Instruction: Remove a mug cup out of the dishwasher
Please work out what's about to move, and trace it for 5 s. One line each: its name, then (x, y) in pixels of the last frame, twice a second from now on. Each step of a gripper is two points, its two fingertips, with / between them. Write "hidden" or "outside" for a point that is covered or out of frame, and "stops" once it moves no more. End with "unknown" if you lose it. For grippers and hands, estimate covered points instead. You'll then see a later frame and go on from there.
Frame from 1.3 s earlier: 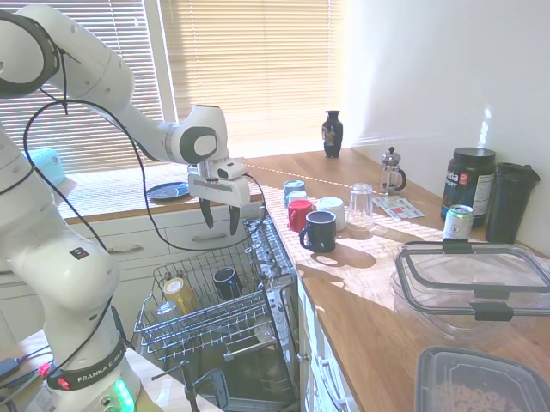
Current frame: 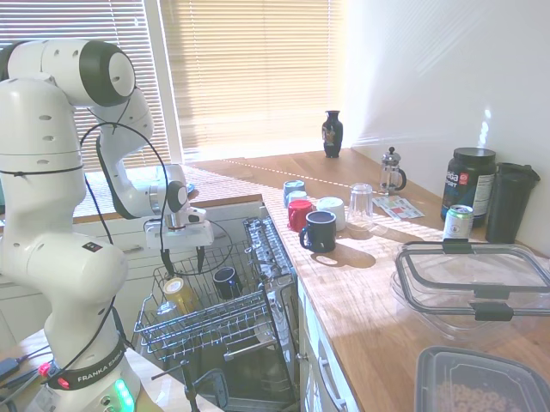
yellow mug: (180, 296) (180, 296) (180, 296) (180, 296) (180, 296) (180, 296) (180, 296) (182, 297) (182, 296) (182, 269) (182, 236)
gripper: (200, 270)/(175, 273) (184, 279)/(159, 284) (178, 288)/(154, 294) (185, 293)/(162, 299) (191, 299)/(169, 305) (189, 299)/(167, 304) (187, 304)/(171, 309) (182, 306)/(176, 307) (178, 305)/(176, 305) (175, 285)/(173, 286) (176, 249)/(175, 249)

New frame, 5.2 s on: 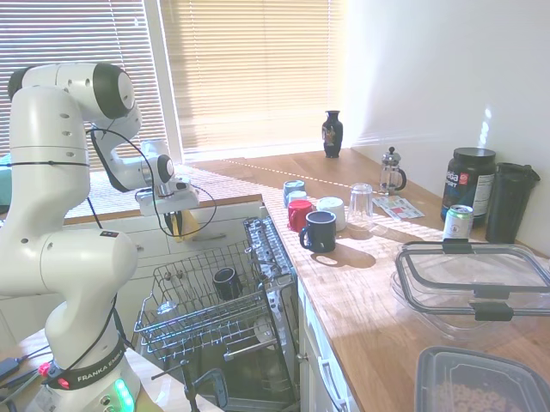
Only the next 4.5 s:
yellow mug: (182, 222) (197, 191) (229, 186) (251, 190) (259, 195) (270, 196) (280, 196) (288, 198) (291, 198) (293, 196)
small pale cup: (298, 203) (298, 203) (298, 203) (298, 203) (298, 203) (304, 202) (311, 201) (316, 199) stops
gripper: (180, 233)/(178, 233) (193, 201)/(191, 201) (223, 196)/(222, 196) (245, 199)/(243, 200) (252, 204)/(250, 205) (265, 205)/(263, 205) (279, 204)/(277, 204) (283, 208)/(281, 209) (285, 207)/(283, 207) (289, 192)/(281, 192)

